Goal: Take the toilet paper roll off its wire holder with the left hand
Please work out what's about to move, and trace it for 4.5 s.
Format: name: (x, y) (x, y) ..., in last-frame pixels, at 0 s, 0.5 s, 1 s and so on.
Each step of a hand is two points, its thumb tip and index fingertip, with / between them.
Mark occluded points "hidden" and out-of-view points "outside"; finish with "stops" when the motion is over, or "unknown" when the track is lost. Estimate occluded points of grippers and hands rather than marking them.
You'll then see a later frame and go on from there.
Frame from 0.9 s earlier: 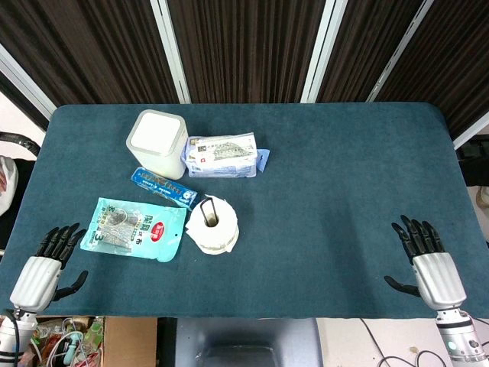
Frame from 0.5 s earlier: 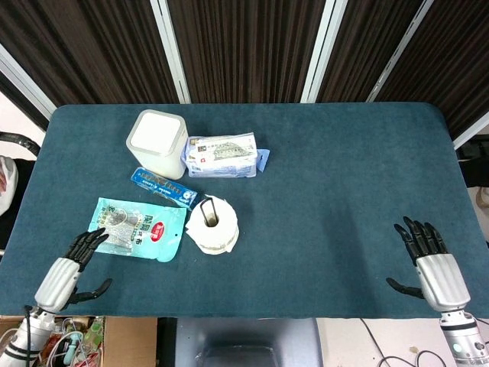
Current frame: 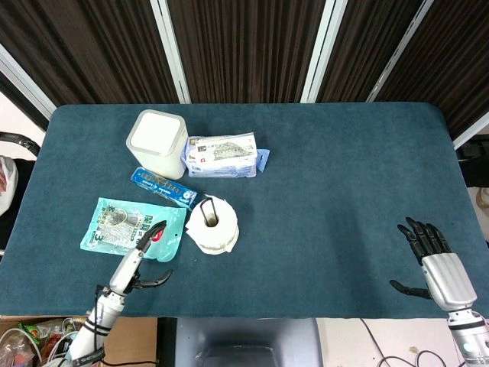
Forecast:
white toilet paper roll: (212, 225) (212, 225) (220, 223) (224, 217) (214, 198) (169, 169) (142, 205) (160, 252) (163, 261) (163, 258)
black wire roll holder: (215, 226) (215, 226) (221, 223) (227, 222) (232, 219) stops
left robot hand: (172, 270)/(166, 223) (205, 255)/(195, 213) (217, 246)/(207, 204) (222, 237)/(212, 196) (213, 222)/(199, 176) (169, 204)/(147, 148) (141, 231)/(125, 187) (156, 278)/(150, 234) (156, 283)/(151, 240) (147, 276)/(140, 232)
right robot hand: (390, 281)/(397, 225) (395, 278)/(405, 222) (399, 277)/(411, 220) (402, 277)/(414, 220) (402, 278)/(414, 221) (401, 281)/(412, 224) (397, 283)/(406, 226) (397, 283)/(406, 226) (396, 285)/(404, 228) (394, 286)/(400, 229)

